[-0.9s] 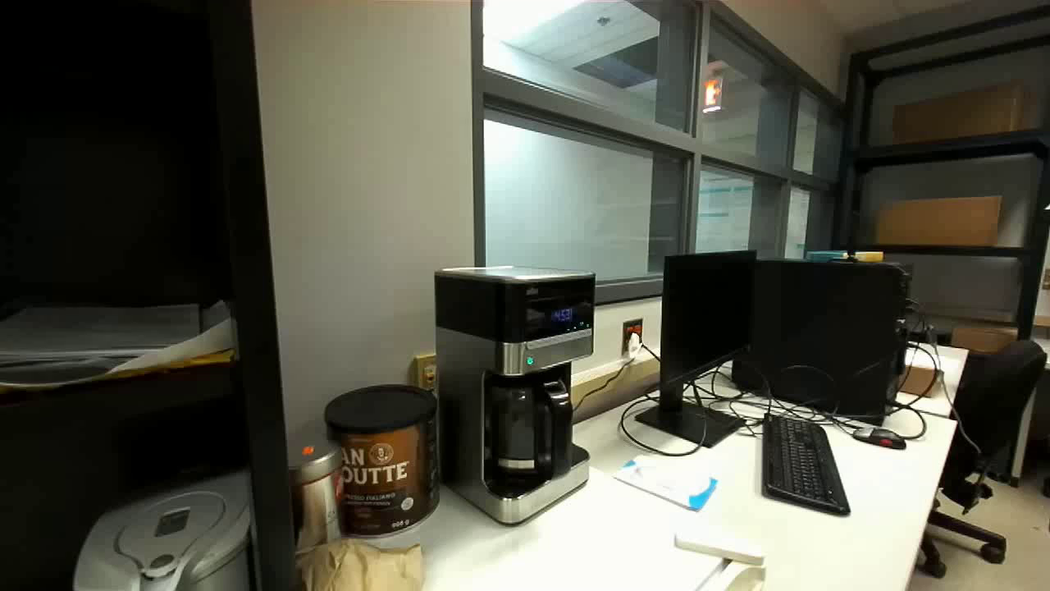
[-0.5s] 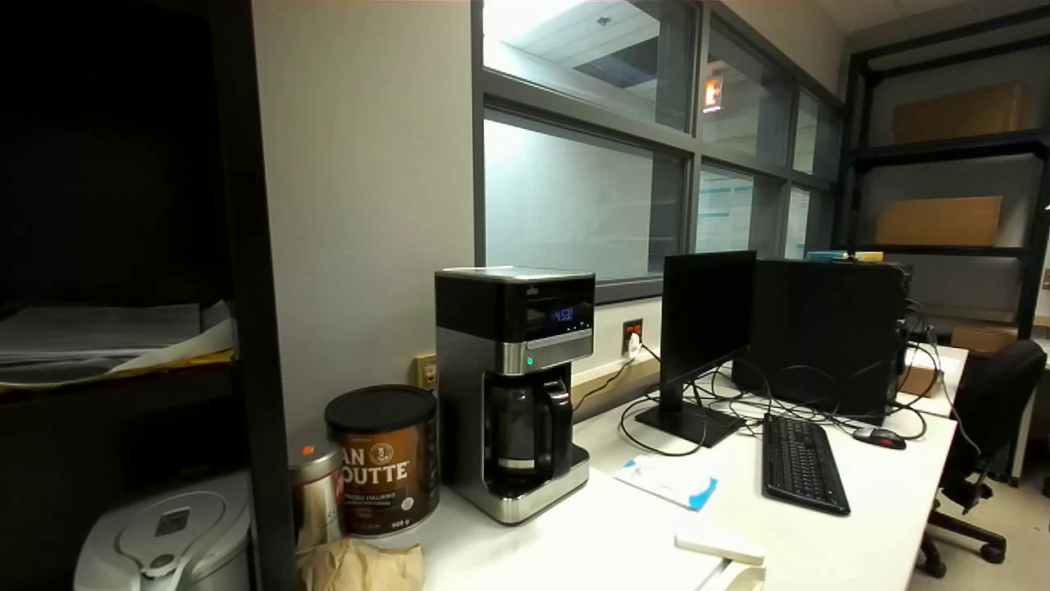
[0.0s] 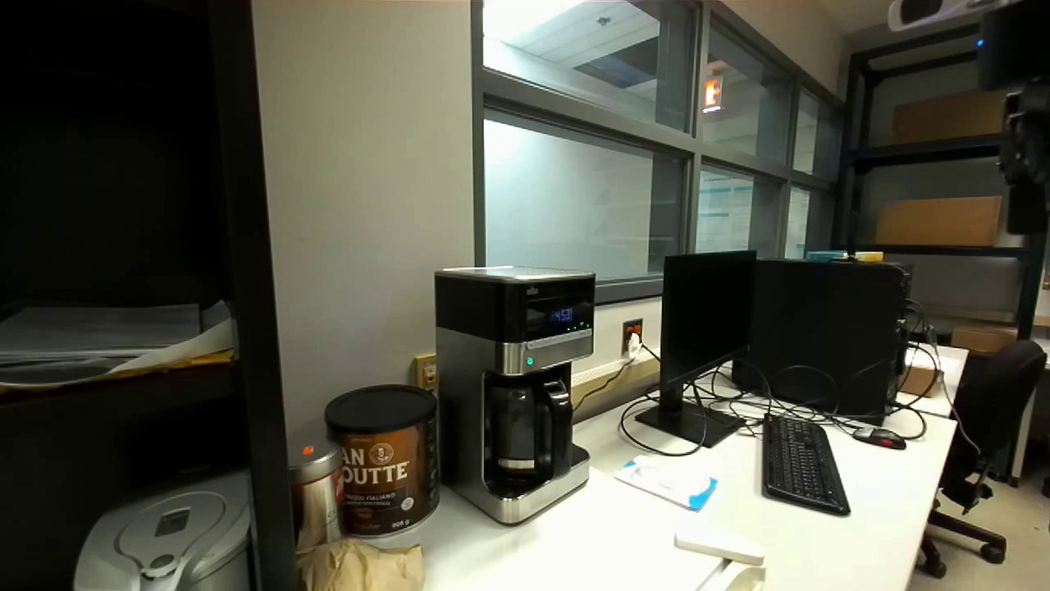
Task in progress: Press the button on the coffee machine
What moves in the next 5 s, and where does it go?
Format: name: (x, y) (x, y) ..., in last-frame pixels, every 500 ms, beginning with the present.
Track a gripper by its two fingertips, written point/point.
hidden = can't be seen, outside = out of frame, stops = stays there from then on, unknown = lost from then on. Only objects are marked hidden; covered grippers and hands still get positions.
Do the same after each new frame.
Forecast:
gripper: (1022, 230)/outside (890, 260)/(910, 308) (802, 288)/(808, 308) (740, 313)/(740, 313) (695, 313)/(695, 313) (656, 304)/(656, 305) (629, 316)/(629, 316) (614, 327)/(614, 327) (605, 328)/(604, 328) stops

